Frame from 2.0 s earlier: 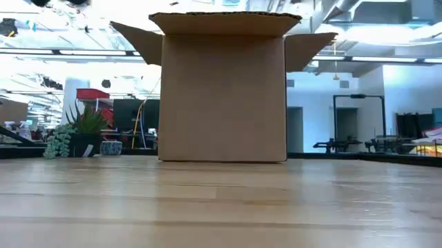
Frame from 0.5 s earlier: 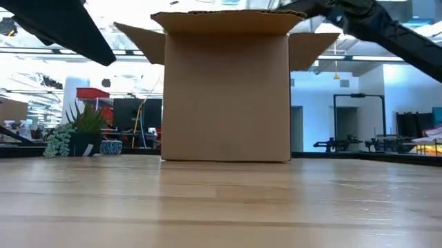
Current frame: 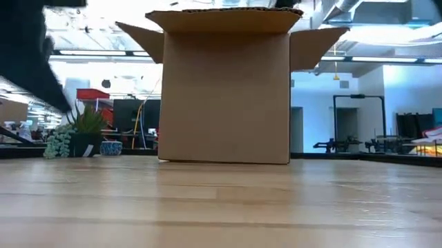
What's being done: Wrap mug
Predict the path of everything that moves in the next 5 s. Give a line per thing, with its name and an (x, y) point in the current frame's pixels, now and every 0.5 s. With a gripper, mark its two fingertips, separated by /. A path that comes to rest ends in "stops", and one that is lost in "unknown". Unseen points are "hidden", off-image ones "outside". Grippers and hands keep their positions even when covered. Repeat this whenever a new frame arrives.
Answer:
brown cardboard box: (227, 89) (227, 89) (227, 89) (227, 85) (142, 76) (152, 83) (157, 84) (174, 90) stops
left gripper: (66, 113)/(71, 109) (68, 102)/(75, 97) (73, 87)/(81, 81) outside outside outside outside outside outside outside outside

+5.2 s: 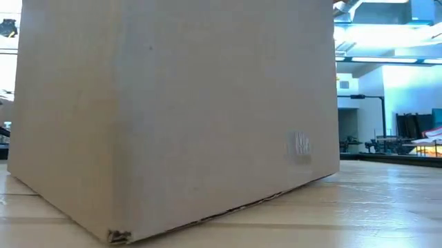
brown cardboard box: (174, 91) (173, 90) (173, 90) (176, 85) (163, 80) (181, 79) (224, 79) (247, 79) (258, 80) (266, 80) (290, 81)

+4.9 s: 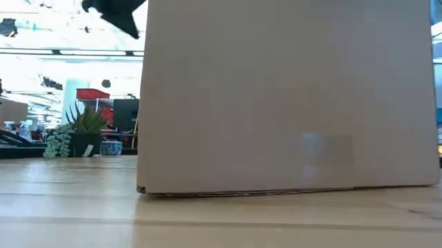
brown cardboard box: (288, 81) (296, 81) (303, 81) (306, 81) (296, 81) (303, 82) (322, 83) (326, 84) (289, 83) (282, 84) (285, 84)

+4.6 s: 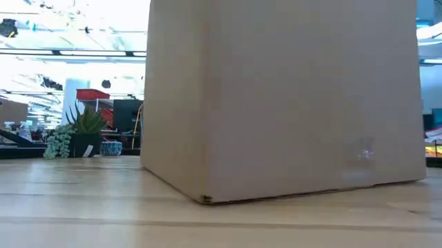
brown cardboard box: (283, 84) (286, 84) (288, 84) (234, 84) (233, 84) (210, 80) (221, 79) (232, 79) (242, 79) (250, 82) (255, 84)
left gripper: outside outside outside outside outside outside outside outside outside (265, 55)/(269, 50) (274, 52)/(278, 48)

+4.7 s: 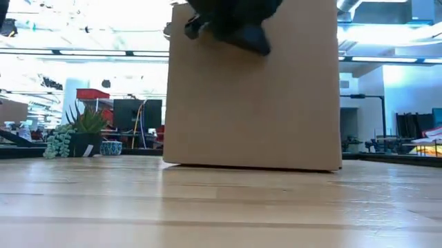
brown cardboard box: (253, 83) (256, 86) (259, 88) (261, 90) stops
left gripper: (265, 55)/(269, 50) (279, 50)/(284, 46) (293, 45)/(298, 41) outside outside (136, 24)/(135, 18) (113, 36)/(112, 31) (108, 52)/(108, 48) (110, 58)/(111, 54) (113, 30)/(112, 25) (118, 58)/(118, 53)
right gripper: outside outside outside outside outside (394, 41)/(393, 37) (381, 58)/(380, 54) (369, 75)/(367, 69) (364, 80)/(363, 75) stops

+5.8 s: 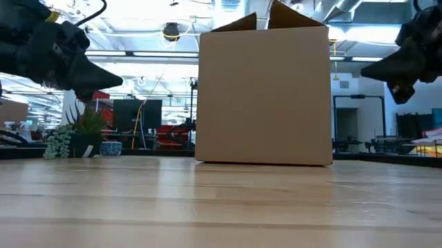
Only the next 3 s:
right gripper: (362, 76)/(360, 70) (351, 64)/(349, 59) stops

